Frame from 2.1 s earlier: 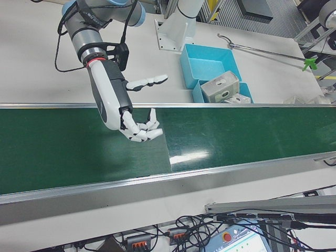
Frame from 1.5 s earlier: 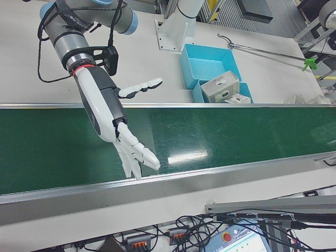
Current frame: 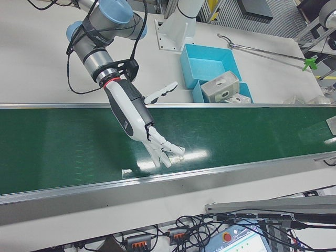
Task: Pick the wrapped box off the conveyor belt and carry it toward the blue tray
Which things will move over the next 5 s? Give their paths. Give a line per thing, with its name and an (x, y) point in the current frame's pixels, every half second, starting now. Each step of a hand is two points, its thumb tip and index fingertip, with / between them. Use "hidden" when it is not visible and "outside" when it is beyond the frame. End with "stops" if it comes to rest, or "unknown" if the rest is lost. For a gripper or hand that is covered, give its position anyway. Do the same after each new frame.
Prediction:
plastic-wrapped white box: (335, 125) (334, 124) (332, 124) (330, 123) (327, 122) (325, 121) (321, 121) (316, 122) (311, 122) (306, 122) (300, 122)
white five-fingered robot hand: (177, 83)/(184, 152) (178, 83)/(184, 153) (180, 84)/(186, 152) (181, 84)/(188, 151) (182, 83)/(190, 150) (184, 83)/(192, 150) (183, 86)/(190, 150) (182, 90)/(187, 151) (183, 91)/(187, 149) (187, 91)/(191, 146) (186, 89)/(190, 146)

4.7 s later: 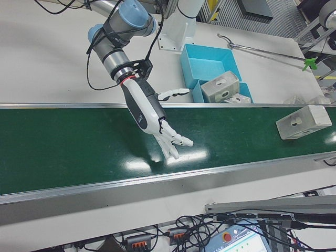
plastic-wrapped white box: (303, 122) (297, 122) (290, 122) (284, 123) (278, 123) (270, 123) (263, 124) (256, 124) (248, 124) (240, 124) (233, 124)
white five-fingered robot hand: (189, 90)/(193, 144) (183, 88)/(187, 148) (181, 88)/(184, 150) (182, 89)/(186, 149) (185, 90)/(190, 148) (192, 89)/(199, 150) (198, 89)/(205, 149) (201, 89)/(209, 145) (205, 92)/(213, 144) (210, 95)/(218, 145) (215, 97)/(223, 145)

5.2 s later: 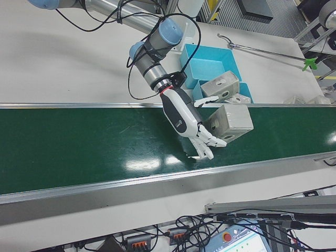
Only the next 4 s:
plastic-wrapped white box: (229, 124) (224, 124) (240, 100) (255, 75) (252, 69) (243, 68) (229, 78) (214, 89) (214, 89)
white box with printed pictures: (220, 88) (220, 88) hidden hidden hidden (220, 88) (226, 93) (232, 99) (233, 99)
white five-fingered robot hand: (218, 98)/(226, 144) (218, 106)/(233, 148) (237, 82)/(244, 124) (255, 57)/(256, 100) (250, 52)/(252, 91) (238, 54)/(244, 87) (235, 54)/(247, 93) (233, 54)/(250, 99) (215, 56)/(223, 92)

